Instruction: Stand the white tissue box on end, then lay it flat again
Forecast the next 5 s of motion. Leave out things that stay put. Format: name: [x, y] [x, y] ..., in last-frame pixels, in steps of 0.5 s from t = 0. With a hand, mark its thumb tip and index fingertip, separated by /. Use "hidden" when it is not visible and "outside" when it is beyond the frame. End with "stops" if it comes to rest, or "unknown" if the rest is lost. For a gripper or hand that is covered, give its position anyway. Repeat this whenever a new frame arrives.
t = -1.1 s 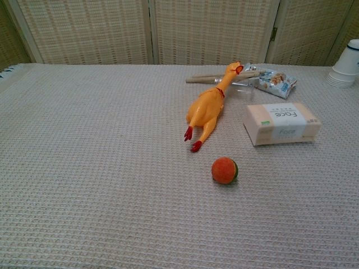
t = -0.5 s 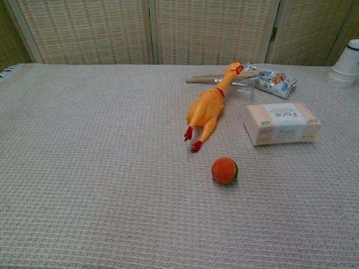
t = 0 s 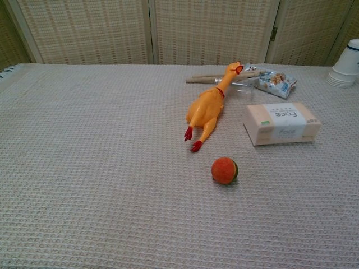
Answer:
white tissue pack: [282, 123] [282, 123] [283, 124] [284, 124] [271, 106] [286, 90] [284, 113] [290, 118] [292, 120] [300, 120] [300, 120]
five-fingered robot hand: outside [301, 127]/[271, 82] [264, 129]/[242, 95] [270, 134]/[253, 107] [259, 106]/[256, 78] [288, 81]/[289, 57] [289, 106]/[285, 80] [298, 113]/[292, 84] [302, 115]/[291, 83] [318, 110]/[298, 67] [323, 110]/[301, 50]

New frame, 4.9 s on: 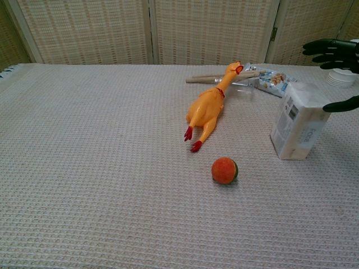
white tissue pack: [300, 120] [300, 120] [300, 120] [301, 120] [289, 109] [288, 81] [288, 106] [280, 123] [285, 122] [287, 124] [287, 124]
five-fingered robot hand: [323, 109]/[303, 47] [321, 117]/[289, 62] [311, 115]/[281, 64] [309, 118]/[286, 86] [297, 101]/[283, 74] [311, 75]/[302, 54] [312, 106]/[303, 84] [303, 128]/[297, 103] [307, 128]/[301, 100] [313, 128]/[306, 78] [329, 111]/[315, 39]

